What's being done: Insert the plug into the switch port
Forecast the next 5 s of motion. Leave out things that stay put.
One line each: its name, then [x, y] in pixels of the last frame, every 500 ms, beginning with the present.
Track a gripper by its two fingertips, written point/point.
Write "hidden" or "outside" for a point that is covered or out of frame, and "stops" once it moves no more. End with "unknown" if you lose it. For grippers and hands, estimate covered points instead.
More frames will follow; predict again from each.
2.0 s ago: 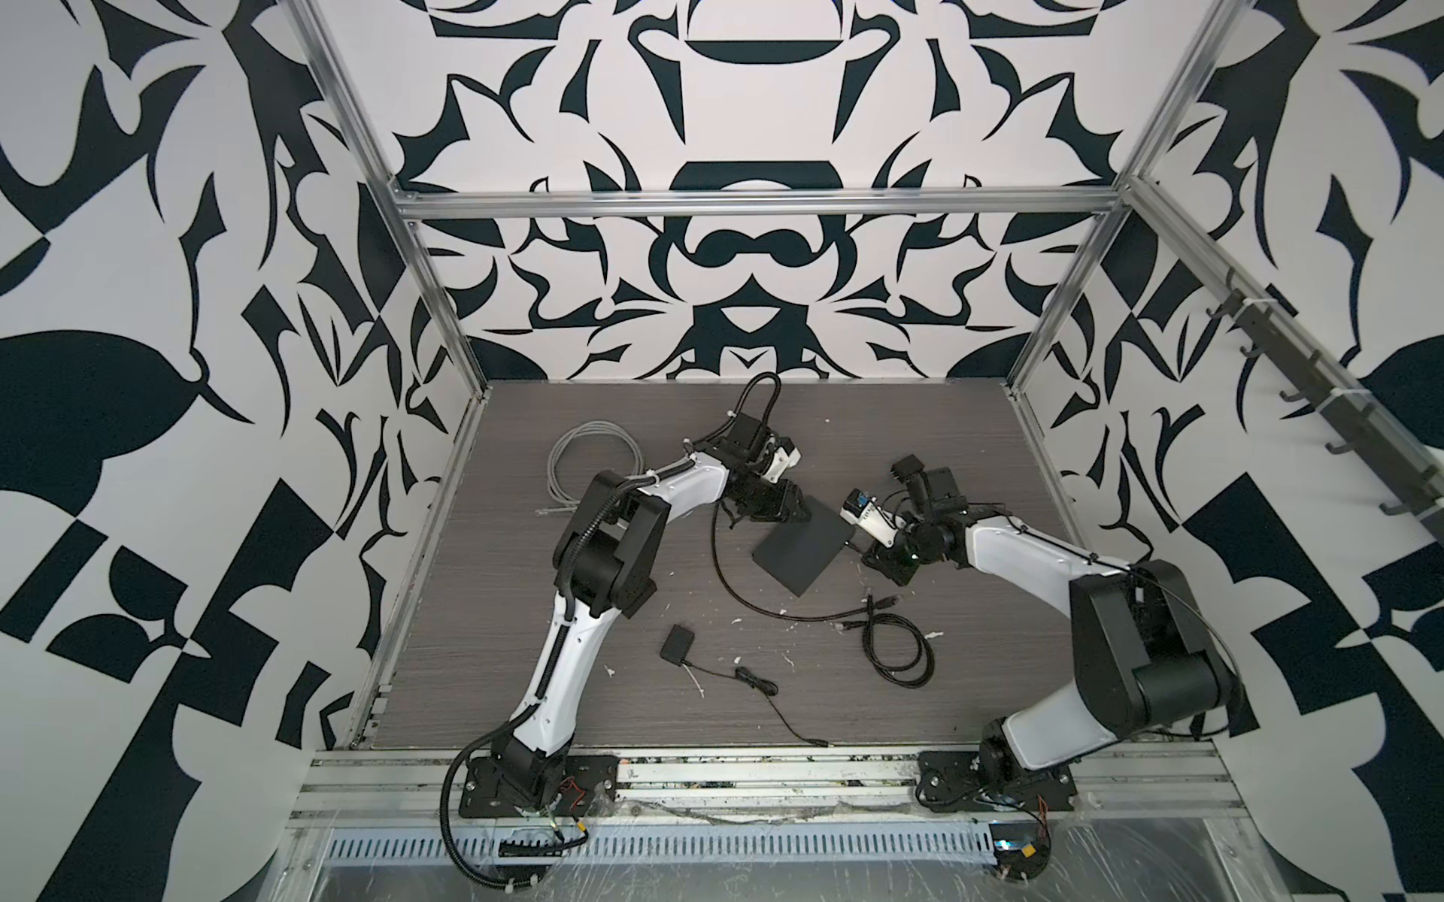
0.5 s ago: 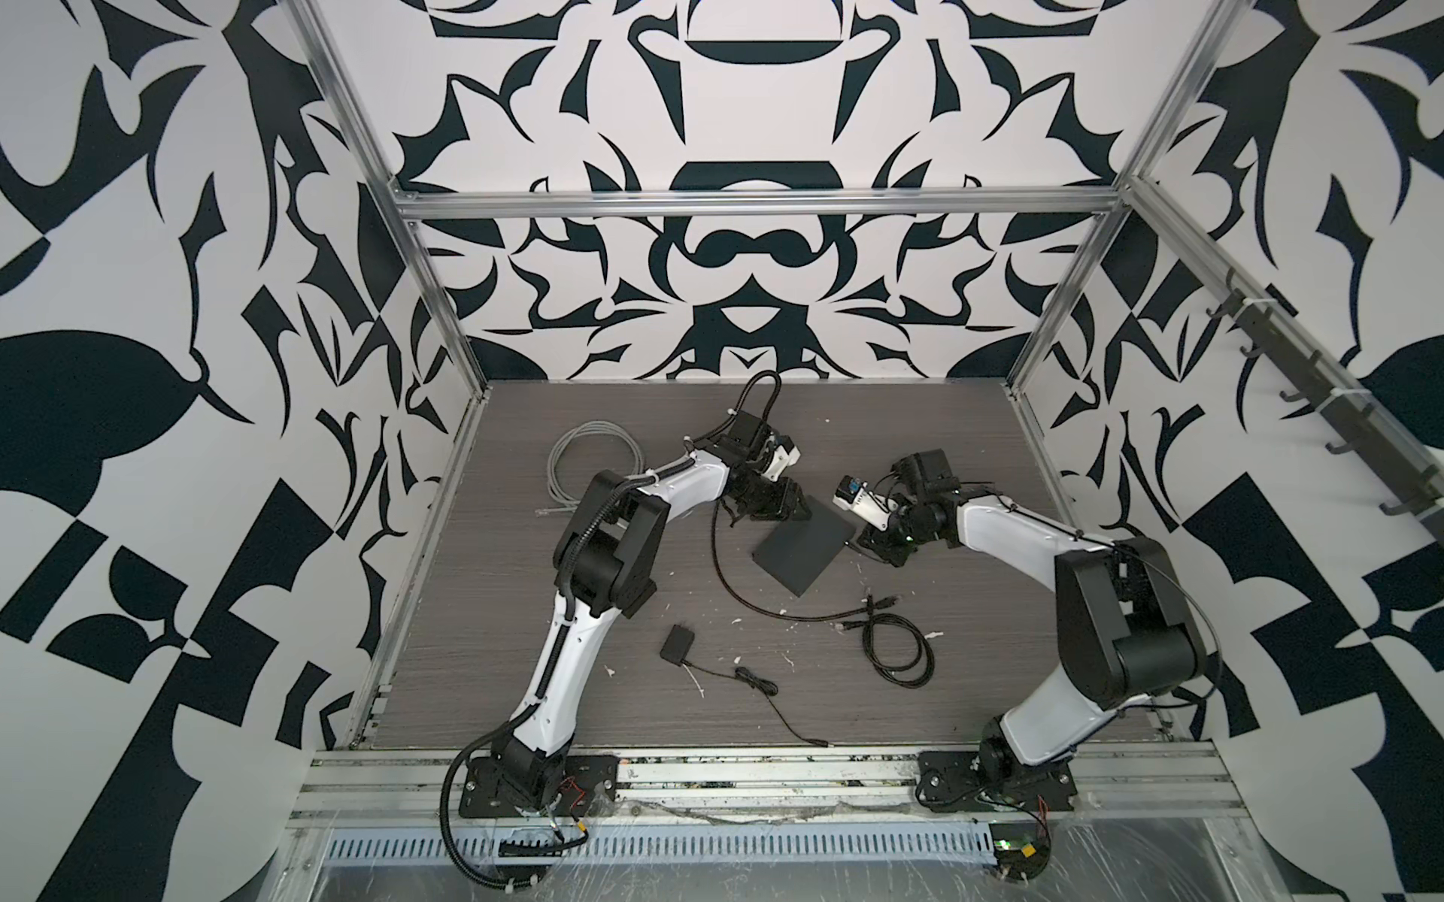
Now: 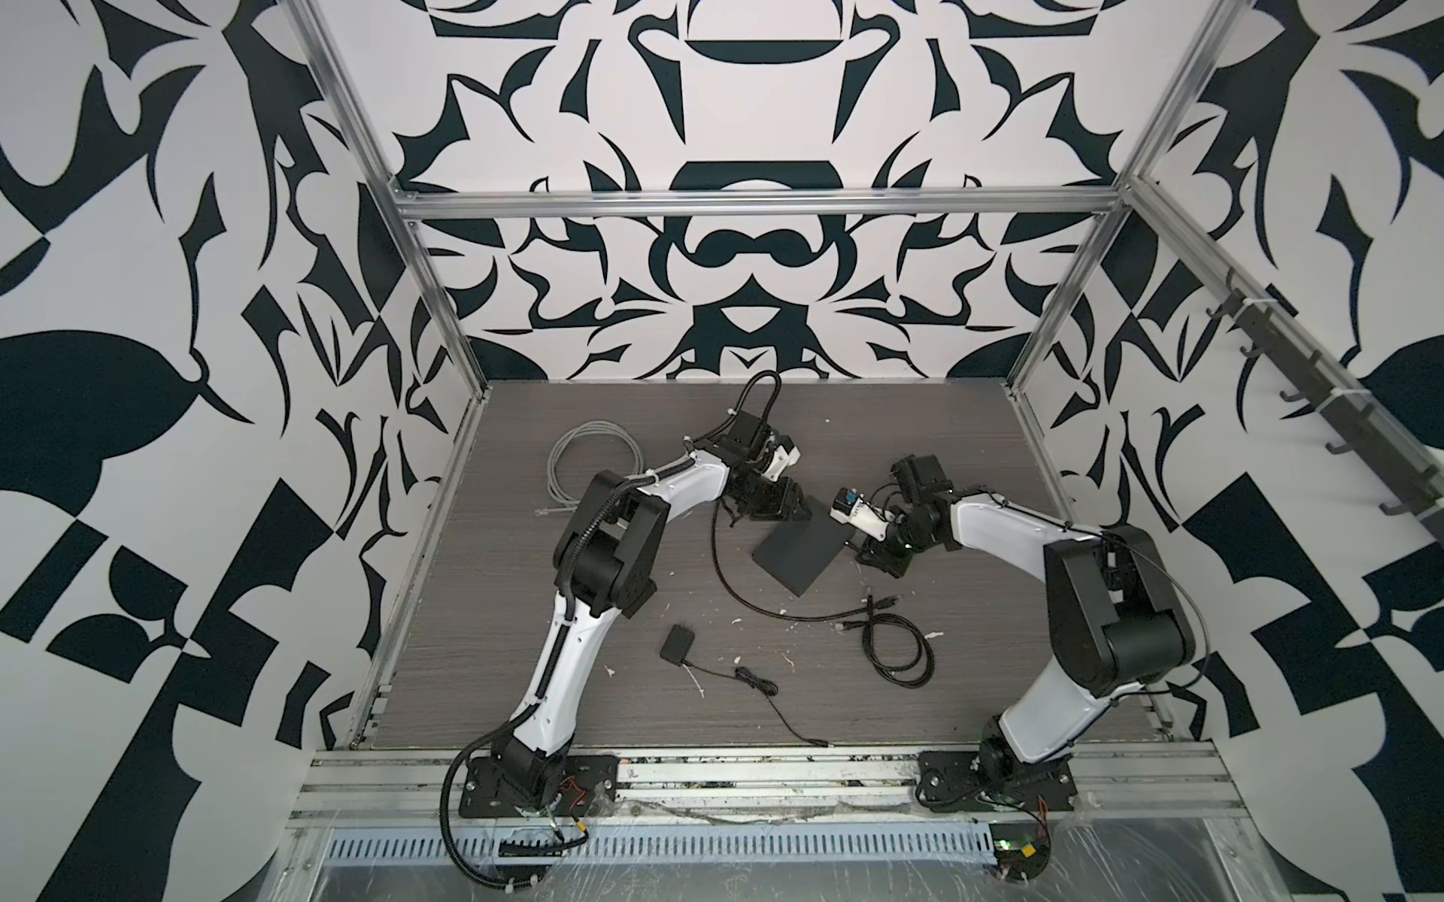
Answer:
flat dark network switch: [801, 546] [801, 546] [801, 546] [804, 547] [808, 548] [808, 548] [808, 548] [804, 541] [782, 536] stops
robot's right gripper: [858, 561]/[864, 551] [860, 558]/[864, 551] [854, 556]/[858, 549] [856, 551]/[856, 551] [857, 544]/[857, 544] [855, 545]/[855, 544] [852, 543]/[852, 543] [845, 530]/[845, 529] [826, 535]/[826, 535] [818, 533]/[818, 533] [809, 537]/[818, 528]

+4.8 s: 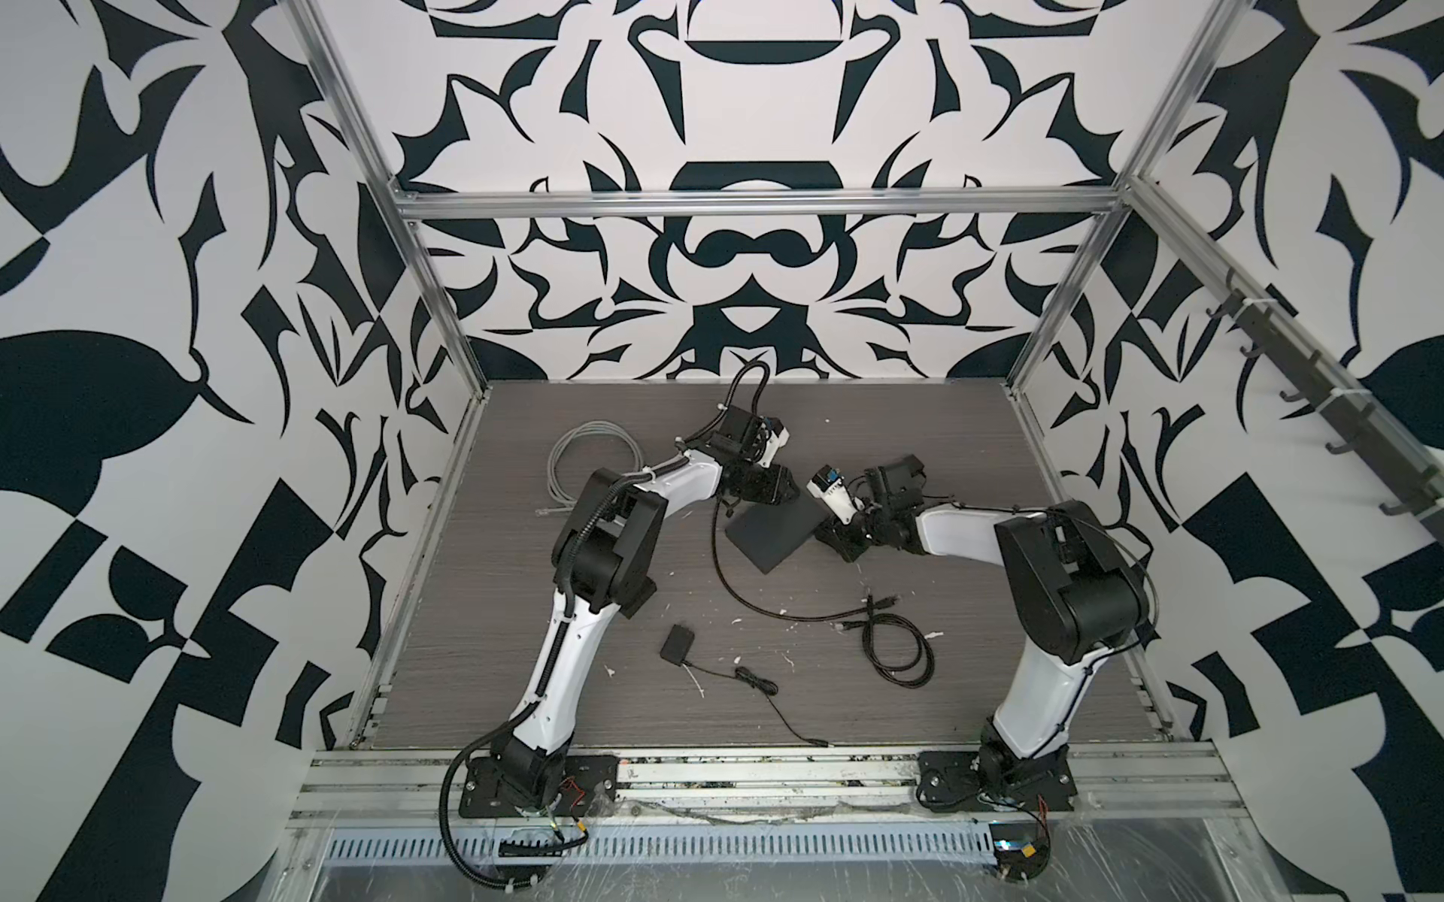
robot's right gripper: [814, 536]/[818, 531] [807, 522]/[821, 511] [829, 511]/[845, 504] [836, 536]/[852, 533] [833, 542]/[847, 539] [826, 547]/[839, 545] [823, 545]/[823, 545] [821, 539]/[822, 538] [818, 531]/[819, 531] [817, 531]/[819, 530] [814, 542]/[829, 534]

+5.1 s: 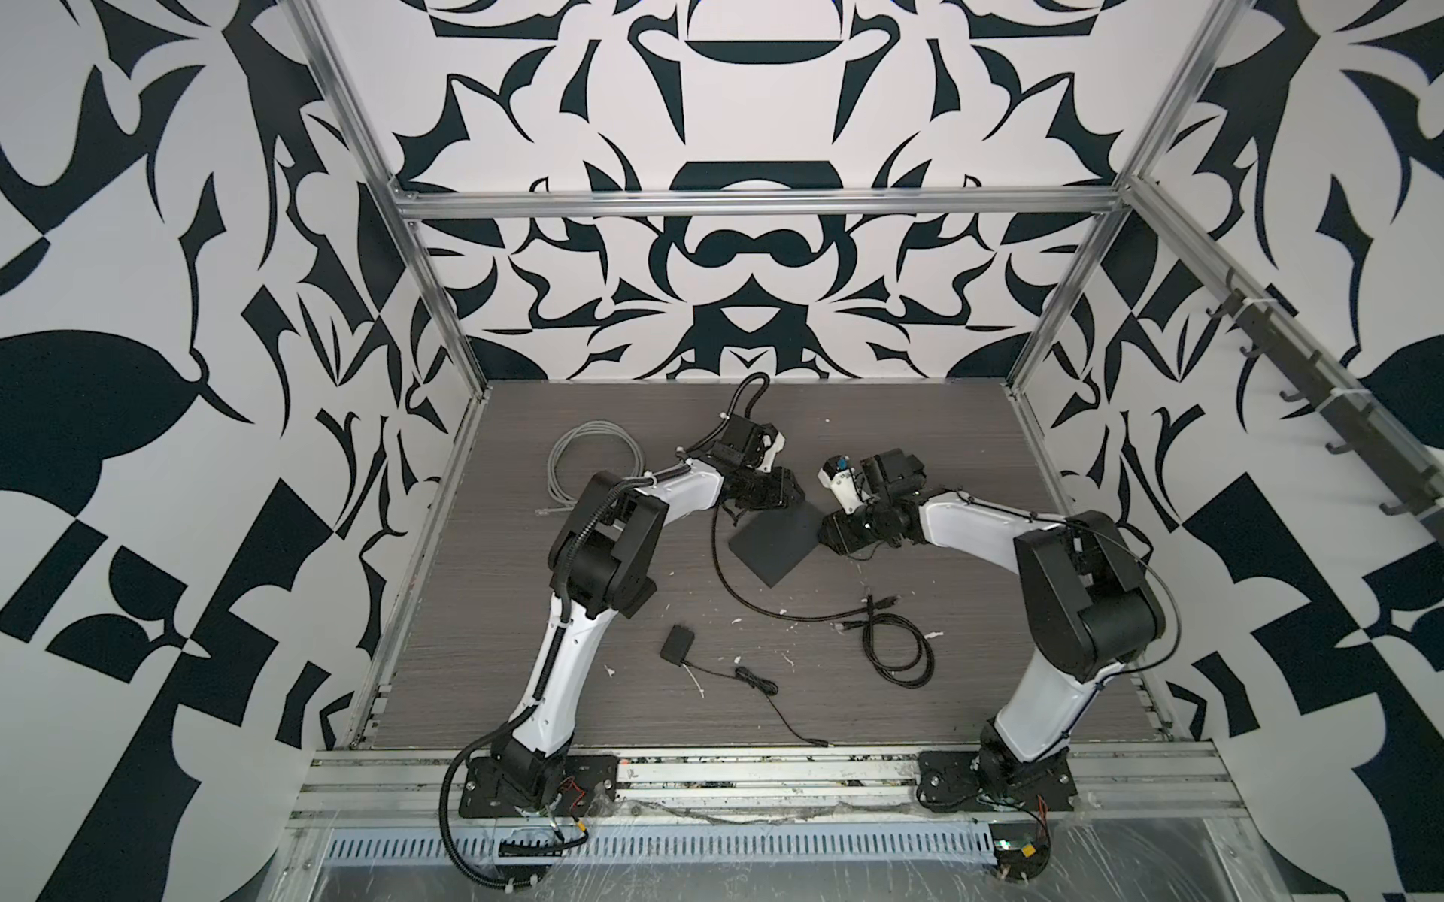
flat dark network switch: [778, 539] [797, 555] [792, 552] [801, 544] [821, 526] stops
robot's left gripper: [786, 502]/[806, 500] [797, 514]/[819, 511] [780, 506]/[803, 502] [777, 520]/[798, 516] [790, 529]/[808, 525] [787, 530]/[806, 525] [731, 495]/[752, 495] [709, 500]/[726, 501] [730, 503]/[733, 504] [762, 506]/[764, 507] [776, 519]/[777, 520]
robot's right gripper: [817, 537]/[836, 528] [817, 510]/[846, 508] [821, 546]/[847, 554] [799, 559]/[828, 569] [810, 493]/[836, 506] [824, 505]/[852, 515] [838, 494]/[869, 502] [838, 503]/[870, 510] [824, 503]/[853, 509] [793, 488]/[813, 496] [787, 488]/[801, 495]

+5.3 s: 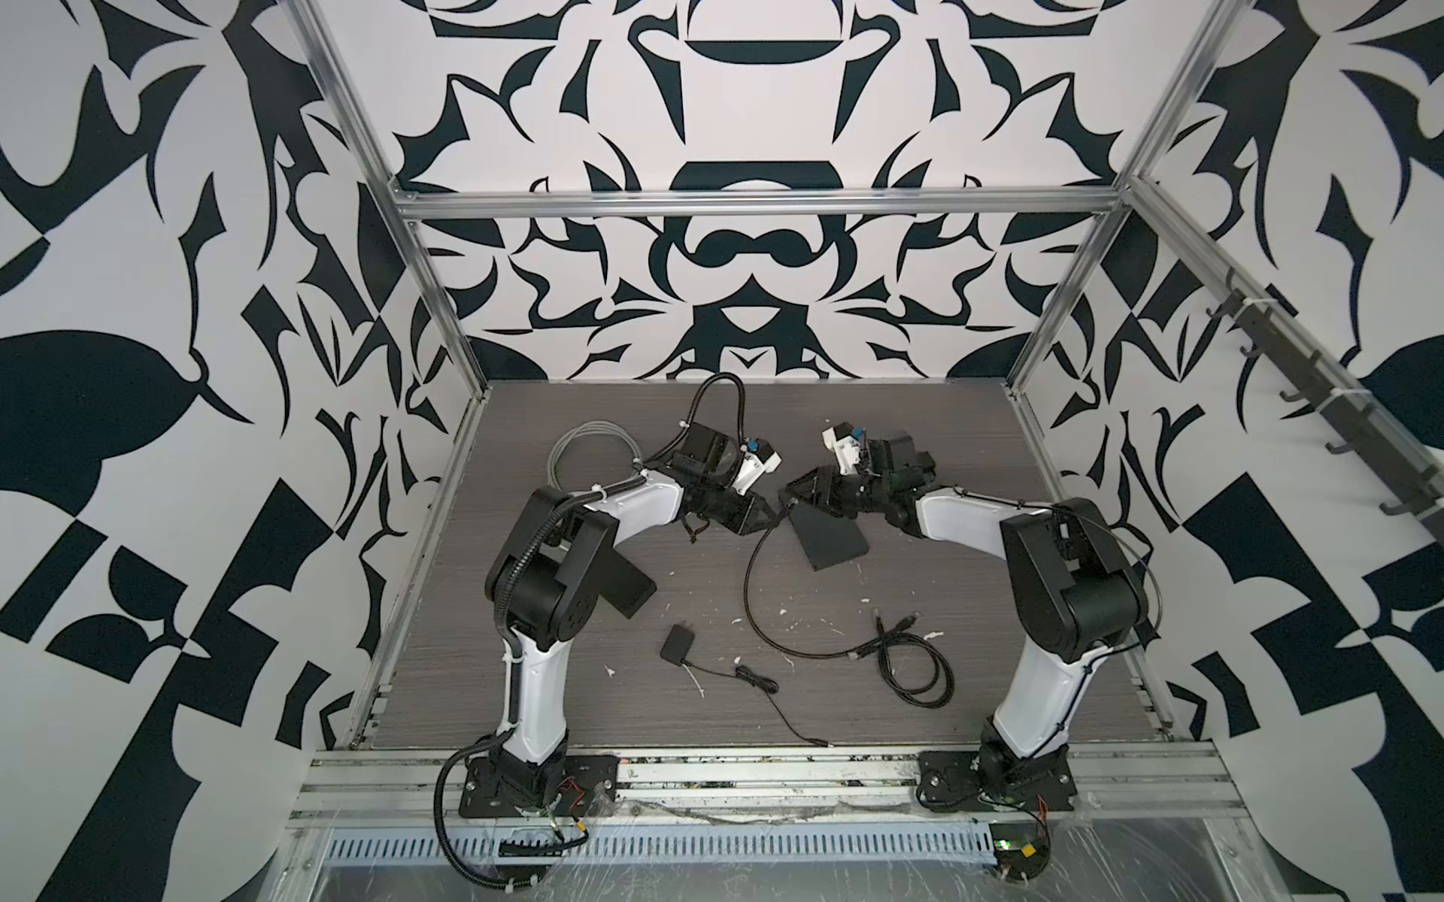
robot's right gripper: [786, 489]/[795, 494] [786, 494]/[794, 499] [790, 502]/[794, 505] [799, 500]/[799, 500] [800, 500]/[800, 500] [799, 499]/[799, 499] [803, 502]/[810, 510] [827, 504]/[847, 510] [817, 499]/[841, 498] [814, 493]/[838, 490] [811, 488]/[834, 484]

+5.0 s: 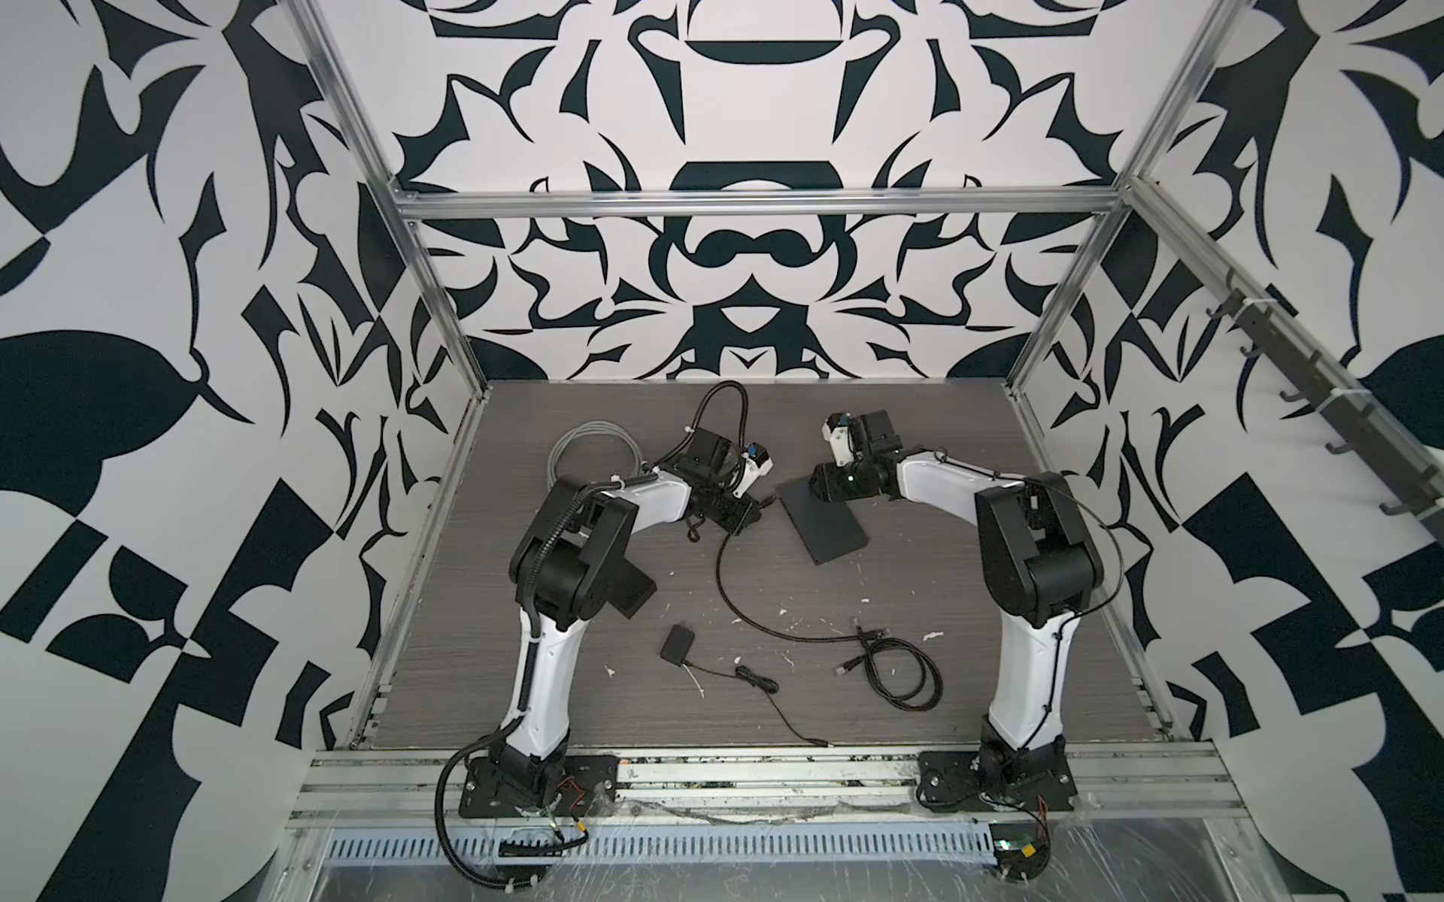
robot's right gripper: [811, 488]/[834, 484] [804, 483]/[825, 477] [805, 474]/[830, 467] [800, 476]/[820, 467] [799, 479]/[815, 469] [800, 479]/[814, 469] [801, 478]/[814, 470] [803, 477]/[813, 467] [807, 461]/[826, 455] [830, 478]/[854, 476] [825, 486]/[844, 484]

